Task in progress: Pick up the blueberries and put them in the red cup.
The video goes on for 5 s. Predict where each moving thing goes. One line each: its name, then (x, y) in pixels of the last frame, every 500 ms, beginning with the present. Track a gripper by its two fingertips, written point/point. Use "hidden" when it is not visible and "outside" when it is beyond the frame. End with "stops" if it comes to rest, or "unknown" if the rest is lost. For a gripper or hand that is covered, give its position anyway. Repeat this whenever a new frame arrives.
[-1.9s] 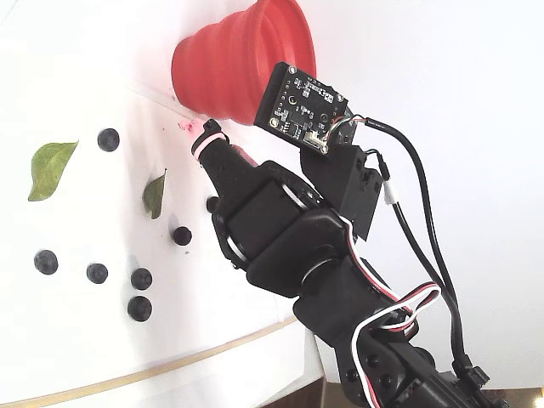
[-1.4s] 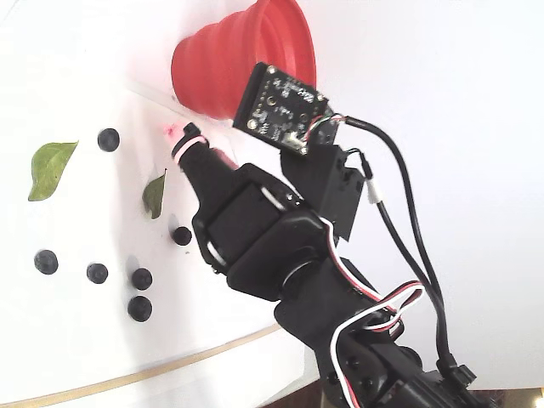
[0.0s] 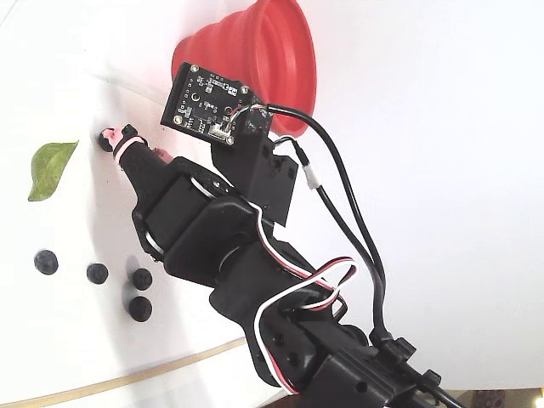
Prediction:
dark blueberry: (109, 139) (109, 139) hidden hidden hidden (110, 139) (113, 144) (122, 149) (150, 144) (191, 138) hidden
black gripper with pink fingertips: (110, 134)/(156, 152) (99, 132)/(144, 149) (91, 125)/(138, 144) (82, 125)/(128, 144) (83, 127)/(125, 142) (88, 130)/(124, 141) (90, 136)/(125, 146) (98, 141)/(134, 151) (126, 137)/(161, 147) (169, 130)/(202, 140) (201, 124)/(232, 135)

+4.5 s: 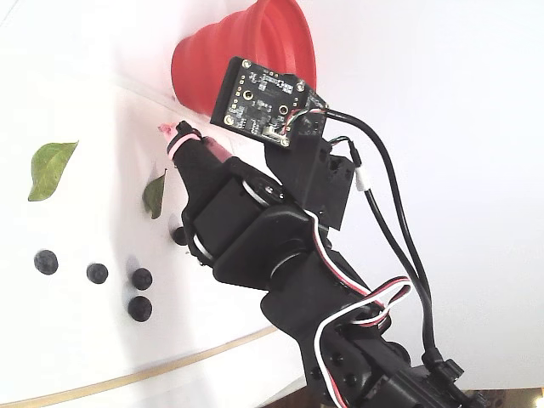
black gripper with pink fingertips: (169, 130)/(202, 140) (201, 124)/(232, 135) (207, 133)/(237, 144) (256, 113)/(281, 125) (306, 91)/(326, 106) (344, 81)/(361, 97) (344, 84)/(360, 100) (339, 78)/(362, 103) (321, 90)/(346, 116) (306, 112)/(332, 138) (313, 128)/(337, 154)

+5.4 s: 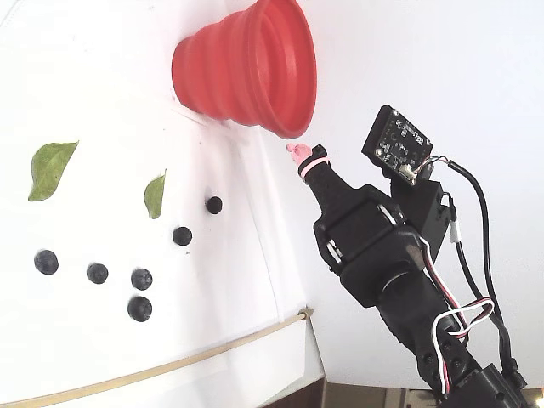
black gripper with pink fingertips: (297, 152)/(322, 178) (283, 172)/(309, 196) (291, 179)/(316, 204) (276, 195)/(302, 217) (249, 210)/(276, 231) (224, 221)/(252, 242) (208, 223)/(235, 244) (193, 224)/(220, 245) (184, 221)/(211, 244) (179, 218)/(206, 241) (172, 221)/(198, 243)

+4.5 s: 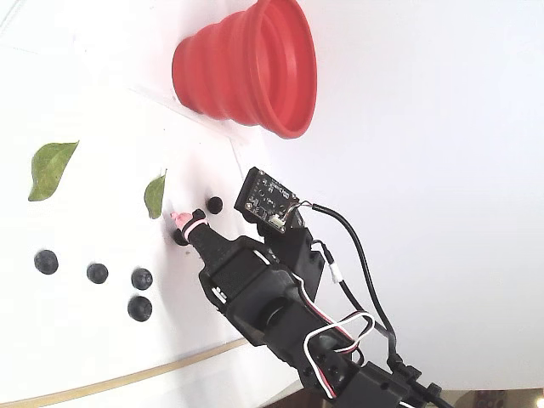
black gripper with pink fingertips: (179, 218)/(206, 241) (172, 221)/(198, 243) (167, 222)/(193, 244) (170, 225)/(191, 243) (171, 227)/(190, 242) (182, 225)/(202, 240) (204, 207)/(224, 222) (215, 198)/(236, 213) (227, 190)/(248, 205) (243, 174)/(264, 190) (262, 155)/(283, 170)

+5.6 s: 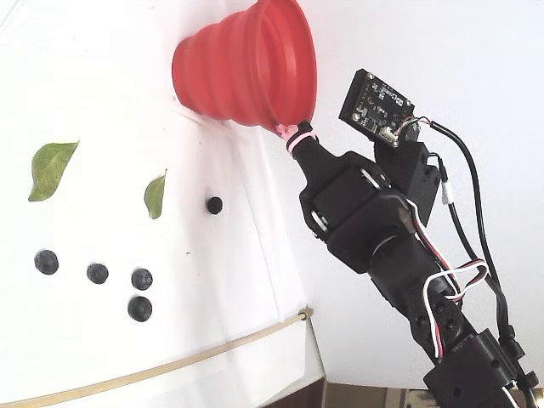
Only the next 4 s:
black gripper with pink fingertips: (286, 132)/(305, 147) (329, 98)/(346, 114) (334, 85)/(350, 101) (321, 92)/(340, 109) (315, 104)/(337, 125) (309, 117)/(334, 140) (312, 134)/(337, 159) (320, 154)/(344, 180) (325, 167)/(348, 193)

